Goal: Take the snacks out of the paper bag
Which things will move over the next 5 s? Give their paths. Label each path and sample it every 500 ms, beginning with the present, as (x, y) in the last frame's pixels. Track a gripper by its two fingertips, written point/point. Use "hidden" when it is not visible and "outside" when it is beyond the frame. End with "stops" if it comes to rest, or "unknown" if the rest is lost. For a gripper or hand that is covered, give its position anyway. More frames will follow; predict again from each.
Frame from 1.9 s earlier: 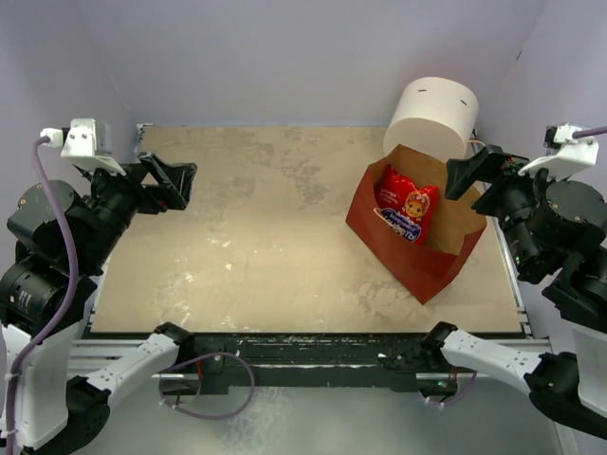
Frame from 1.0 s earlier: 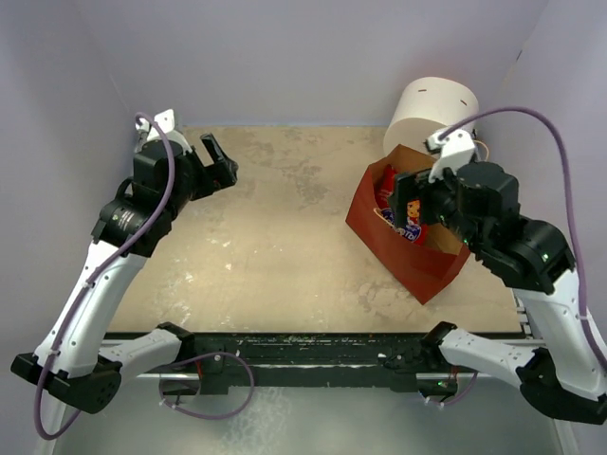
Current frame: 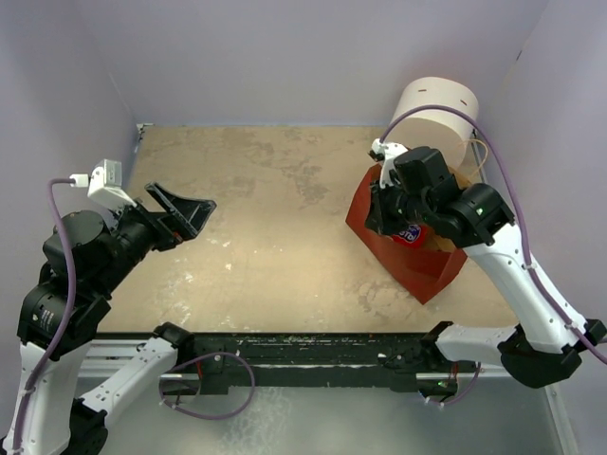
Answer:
red paper bag: (416, 222) (411, 228) (410, 228) (410, 228) (410, 228) (410, 228) (402, 228) (390, 228) (374, 240) (365, 247) (362, 256)
red snack bag: (404, 209) (400, 213) (400, 213) (400, 213) (400, 213) (400, 213) (395, 216) (387, 219) (374, 228) (357, 238) (339, 259)
robot's left gripper: (187, 211)/(214, 201) (195, 217)/(220, 207) (187, 212)/(214, 202) (180, 202)/(210, 195) (174, 194)/(209, 190) (175, 191)/(211, 190) (178, 190)/(214, 189) (210, 185)/(241, 187) (294, 176)/(314, 178) (345, 208)/(373, 223) (326, 227)/(355, 243)
robot's right gripper: (367, 223)/(367, 223) (337, 204)/(360, 200) (436, 161)/(486, 168) (463, 165)/(506, 178) (479, 173)/(502, 180) (485, 173)/(498, 176) (477, 163)/(477, 163) (428, 166)/(428, 166) (395, 173)/(395, 173) (394, 174)/(394, 174) (393, 178)/(393, 178)

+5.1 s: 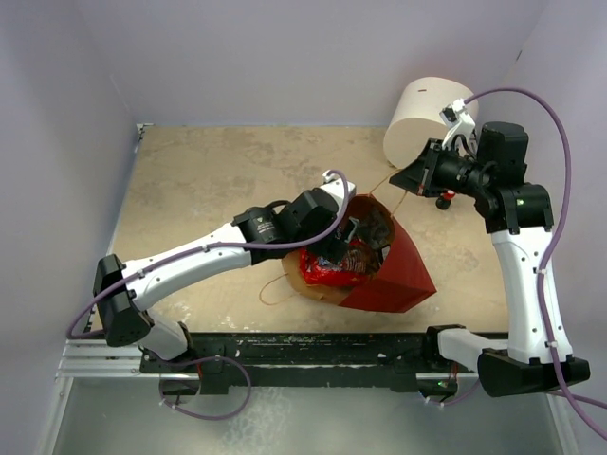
red paper bag: (361, 259) (361, 259) (362, 258) (364, 252) (380, 241) (391, 235) (390, 236) (394, 234) (399, 233) (400, 233) (373, 241)
red snack bag: (334, 264) (335, 264) (335, 265) (336, 264) (322, 235) (258, 181) (219, 149) (216, 144) (205, 142) (210, 150) (208, 151)
yellow candy packet: hidden hidden hidden (372, 269) (377, 265) (379, 260) (379, 260) (380, 259) (383, 256) (383, 255) (376, 269)
robot's left gripper: (319, 234)/(346, 250) (312, 254)/(333, 274) (328, 269)/(332, 274) (332, 254)/(332, 254) (322, 216)/(322, 216) (221, 145)/(221, 145) (217, 119)/(217, 119) (219, 125)/(219, 125) (199, 128)/(199, 128) (200, 180)/(224, 170) (224, 206)/(250, 195)
robot's right gripper: (393, 178)/(393, 178) (393, 178)/(393, 178) (398, 178)/(398, 178) (406, 180)/(406, 180) (412, 187)/(412, 187) (414, 193)/(414, 193) (418, 192)/(418, 192) (420, 187)/(420, 187) (420, 189)/(420, 189) (408, 190)/(408, 190) (355, 204)/(355, 204)

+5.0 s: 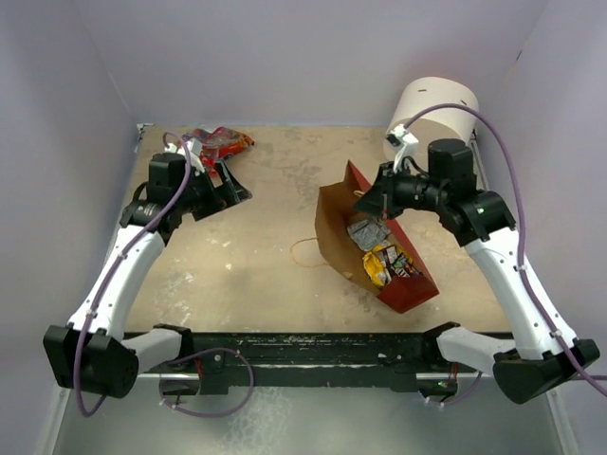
red paper bag: (373, 241) (344, 263) (356, 257) (358, 258) (353, 263) (350, 271) (351, 272) (352, 268) (350, 269) (352, 267) (345, 264)
yellow candy packet: (376, 269) hidden (362, 276) (367, 277) (365, 281) (363, 286) stops
brown snack bar: (391, 261) hidden hidden (382, 272) hidden hidden hidden (377, 281) stops
robot's left gripper: (224, 205)/(249, 194) (254, 213)/(274, 211) (310, 259)/(328, 272) (346, 276)/(361, 295) (341, 302)/(355, 327) (325, 266)/(340, 282) (337, 274)/(345, 281) (334, 275)/(346, 286) (343, 271)/(357, 285) (356, 263)/(366, 272) (363, 266)/(363, 266)
robot's right gripper: (356, 204)/(356, 204) (323, 216)/(323, 216) (341, 225)/(341, 225) (351, 232)/(351, 232) (348, 245)/(348, 245) (344, 235)/(344, 235) (348, 220)/(348, 220) (348, 214)/(348, 214) (344, 219)/(344, 219) (341, 220)/(341, 220) (349, 218)/(349, 218)

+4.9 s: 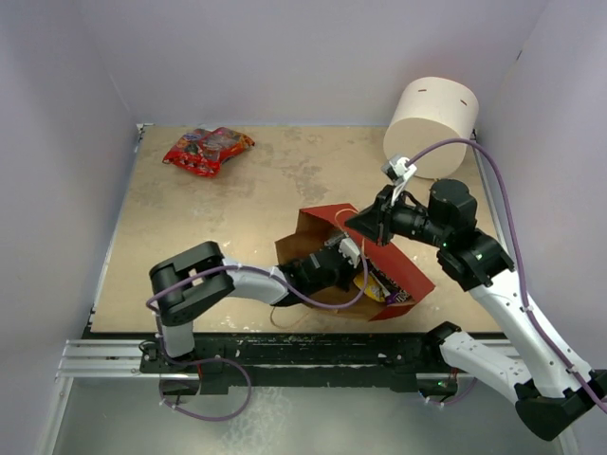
red paper bag: (351, 264) (310, 264) (350, 256) (364, 257) (390, 241) (404, 245) (390, 269) (390, 266) (383, 259) stops
yellow candy packet: (369, 287) (345, 284) (345, 274) (354, 217) (307, 158) (285, 169) (269, 191) (218, 194) (201, 198) (202, 203) (203, 206)
brown snack bar: (381, 283) (359, 275) (357, 286) (349, 279) hidden hidden (400, 270) (399, 269) (392, 268) stops
robot's left gripper: (363, 268)/(363, 268) (345, 265)/(345, 265) (346, 265)/(346, 265) (349, 194)/(349, 194) (291, 140)/(291, 140) (268, 162)/(268, 162) (255, 181)/(255, 181) (202, 188)/(202, 188) (187, 197)/(187, 197) (178, 200)/(193, 188) (238, 204)/(258, 197)
robot's right gripper: (346, 221)/(346, 221) (362, 207)/(362, 207) (371, 201)/(371, 201) (404, 199)/(404, 199) (449, 170)/(449, 170) (382, 207)/(382, 207) (391, 207)/(391, 207) (390, 189)/(390, 189) stops

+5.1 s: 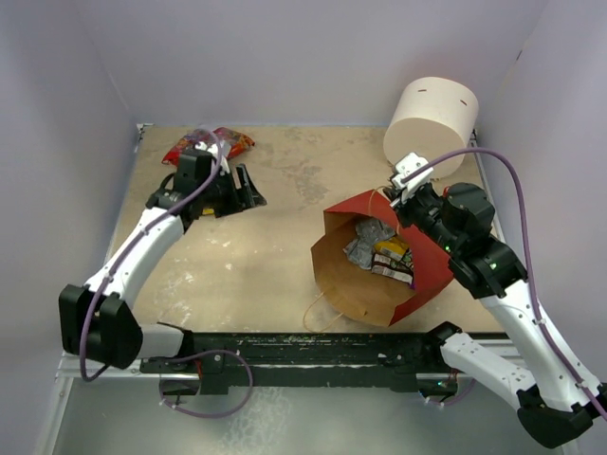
brown snack bar: (392, 268) (391, 268) (390, 269) (391, 271) hidden hidden hidden (354, 254) hidden hidden hidden
robot's left gripper: (244, 207)/(264, 201) (311, 239)/(328, 254) (363, 260)/(371, 283) (385, 254)/(388, 272) (390, 253)/(391, 275) (383, 255)/(384, 263) (377, 253)/(377, 256) (354, 250)/(354, 252) (250, 228)/(251, 230) (216, 224)/(216, 225) (207, 221)/(208, 222)

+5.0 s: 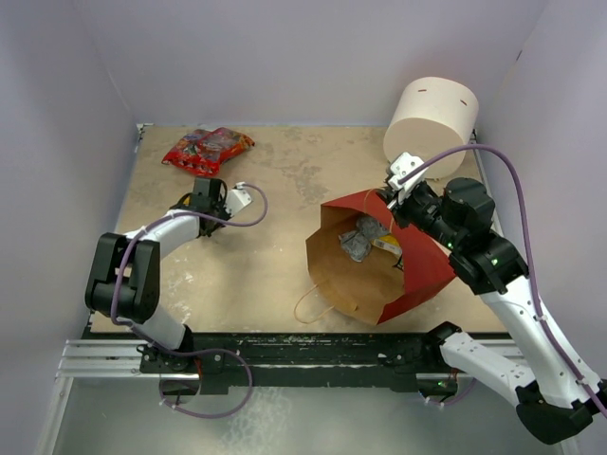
red paper bag: (378, 258) (378, 258) (378, 258) (379, 262) (380, 266) (381, 266) (385, 266) (390, 266) stops
robot's left gripper: (207, 221)/(208, 222) (197, 214)/(205, 224) (192, 193)/(219, 204) (278, 222)/(298, 239) (354, 284)/(360, 311) (378, 276)/(381, 290) (380, 265)/(382, 273) (393, 263)/(395, 277) (402, 257)/(404, 279) (395, 257)/(397, 273) (396, 259)/(397, 273)
robot's right gripper: (378, 189)/(378, 189) (379, 189)/(379, 189) (382, 188)/(382, 188) (381, 201)/(381, 201) (378, 202)/(378, 202) (375, 201)/(375, 201) (377, 206)/(377, 206) (381, 202)/(381, 202) stops

